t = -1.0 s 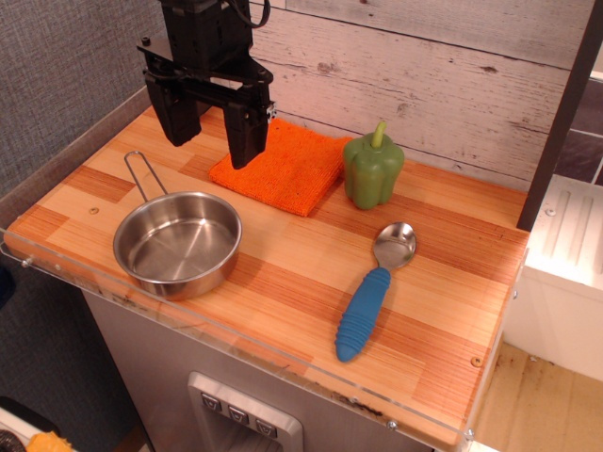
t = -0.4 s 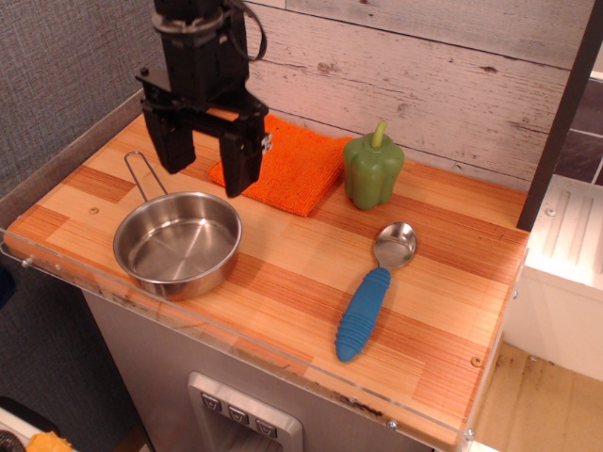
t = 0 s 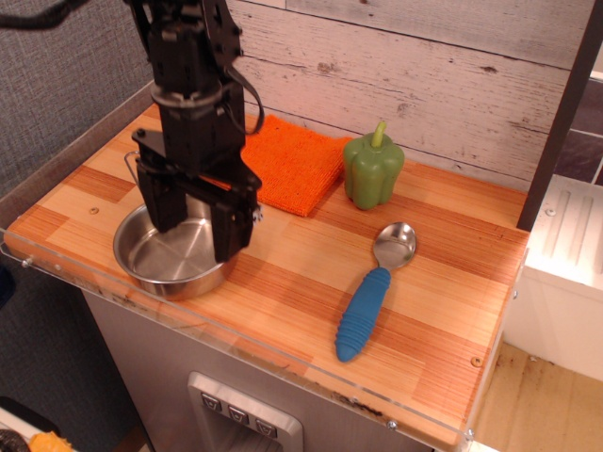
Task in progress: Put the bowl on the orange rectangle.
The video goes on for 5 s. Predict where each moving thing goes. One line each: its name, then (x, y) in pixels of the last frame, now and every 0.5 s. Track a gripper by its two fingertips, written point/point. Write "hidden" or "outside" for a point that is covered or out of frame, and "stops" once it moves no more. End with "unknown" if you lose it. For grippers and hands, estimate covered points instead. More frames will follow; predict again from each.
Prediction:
small steel pan with wire handle: (177, 243) (177, 243) (178, 244) (191, 249) (193, 250) (193, 250) (193, 250) (202, 240) (209, 217) (258, 164) (254, 151)
black robot gripper: (169, 227)/(228, 257) (190, 259)/(245, 293) (210, 276)/(254, 308) (224, 252)/(240, 262) (234, 226)/(244, 231) (228, 250)/(265, 272) (232, 274)/(271, 299) (244, 276)/(257, 284) (260, 236)/(272, 243) (311, 180)/(325, 185) (302, 161)/(318, 165)

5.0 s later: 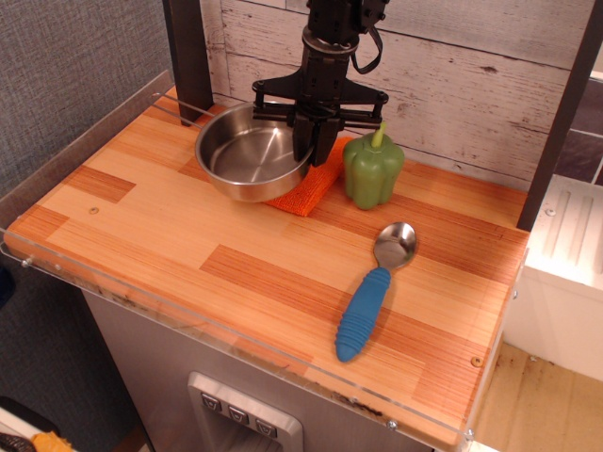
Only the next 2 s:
small steel pan with wire handle: (254, 151) (258, 147) (262, 160) stops
black robot gripper: (302, 161)/(318, 165) (299, 153)/(320, 155) (293, 162)/(325, 164) (213, 115)/(286, 117) (163, 120)/(227, 133)

